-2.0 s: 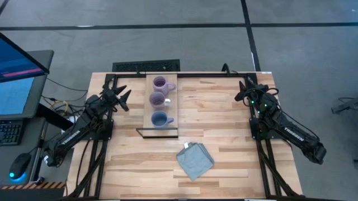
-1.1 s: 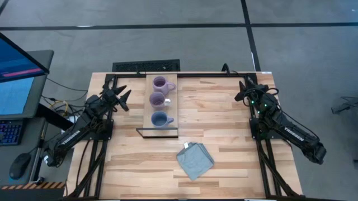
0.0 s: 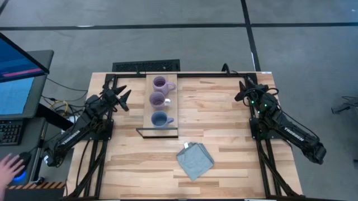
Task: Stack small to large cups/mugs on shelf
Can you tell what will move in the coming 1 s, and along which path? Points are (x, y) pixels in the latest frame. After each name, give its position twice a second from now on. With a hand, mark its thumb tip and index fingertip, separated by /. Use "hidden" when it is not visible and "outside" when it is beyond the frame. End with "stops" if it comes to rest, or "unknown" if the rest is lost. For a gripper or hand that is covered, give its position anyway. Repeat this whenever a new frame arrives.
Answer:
human hand: (1, 161)/(11, 154) (7, 166)/(16, 160) (7, 166)/(16, 160)

